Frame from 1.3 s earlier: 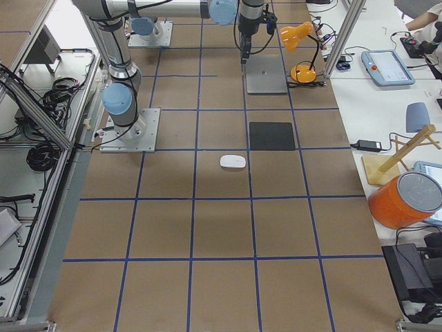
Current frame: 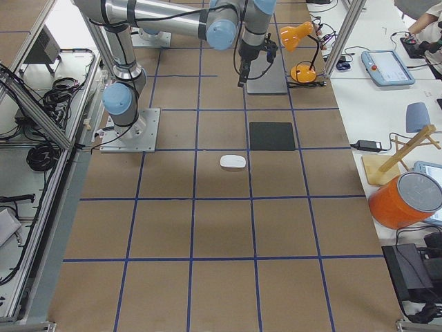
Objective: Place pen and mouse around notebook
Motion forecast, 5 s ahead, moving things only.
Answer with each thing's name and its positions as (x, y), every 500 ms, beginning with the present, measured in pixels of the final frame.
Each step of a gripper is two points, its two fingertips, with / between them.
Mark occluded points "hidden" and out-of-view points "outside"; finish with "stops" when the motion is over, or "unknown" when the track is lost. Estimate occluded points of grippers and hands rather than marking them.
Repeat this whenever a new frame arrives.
white computer mouse: (233, 161) (233, 161) (233, 161) (233, 161) (233, 161) (237, 157) (244, 151) (257, 140) (266, 133) (273, 127) (272, 129)
right gripper: (240, 86)/(241, 80) (237, 115)/(237, 108) (233, 143)/(234, 135) (230, 170)/(230, 161) (234, 171)/(234, 162) (240, 166)/(241, 157) (248, 159)/(248, 150) (261, 147)/(261, 138) (271, 139)/(271, 131) (279, 133)/(278, 125) (280, 134)/(279, 126)
left gripper: outside outside outside (229, 5)/(229, 2) (229, 11)/(229, 7) (229, 14)/(229, 10) (229, 14)/(229, 10) (229, 14)/(229, 11) (229, 14)/(229, 11) (229, 12)/(229, 10) (235, 8)/(235, 6)

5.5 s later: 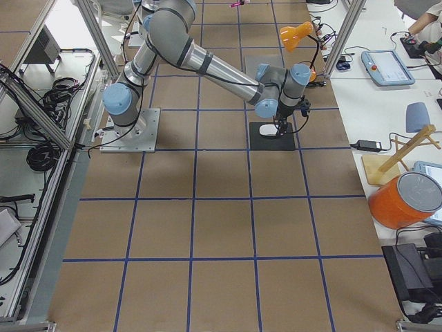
pink pen: (240, 3) (239, 19) (239, 34) (237, 46) (234, 56) (231, 66) (230, 69) (229, 70) (229, 71) stops
right gripper: (280, 136)/(280, 127) (266, 103)/(266, 95) (252, 71)/(253, 64) (247, 59)/(248, 52) (248, 61)/(248, 54) stops
left gripper: (242, 4)/(240, 1) (242, 19)/(240, 17) (242, 34)/(239, 32) (240, 46)/(237, 44) (237, 55)/(233, 54) (234, 65)/(230, 64) (232, 67)/(228, 66) (232, 68)/(228, 67) (234, 66)/(227, 65) (237, 60)/(228, 59) (240, 54)/(229, 52)

